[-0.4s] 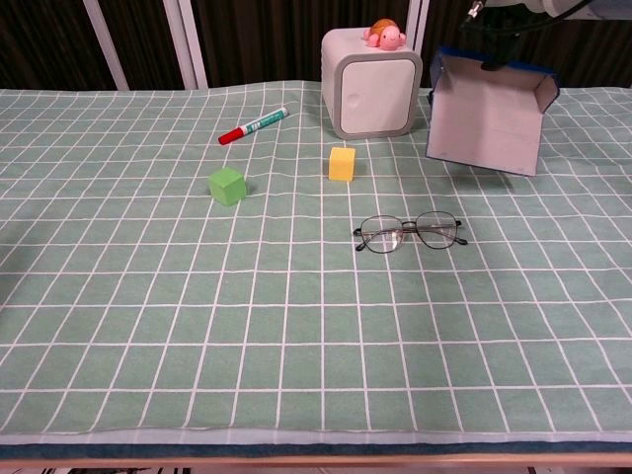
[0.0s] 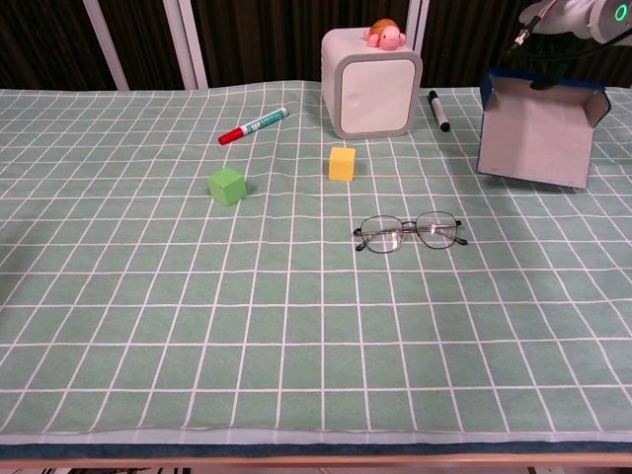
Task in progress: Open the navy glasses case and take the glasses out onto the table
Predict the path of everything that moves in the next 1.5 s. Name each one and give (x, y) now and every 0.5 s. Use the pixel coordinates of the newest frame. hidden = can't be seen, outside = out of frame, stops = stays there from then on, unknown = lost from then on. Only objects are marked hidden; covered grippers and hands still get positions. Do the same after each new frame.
navy glasses case: (540, 129) (542, 155) (542, 160) (542, 160)
robot's right hand: (538, 71) (546, 102) (549, 68) outside

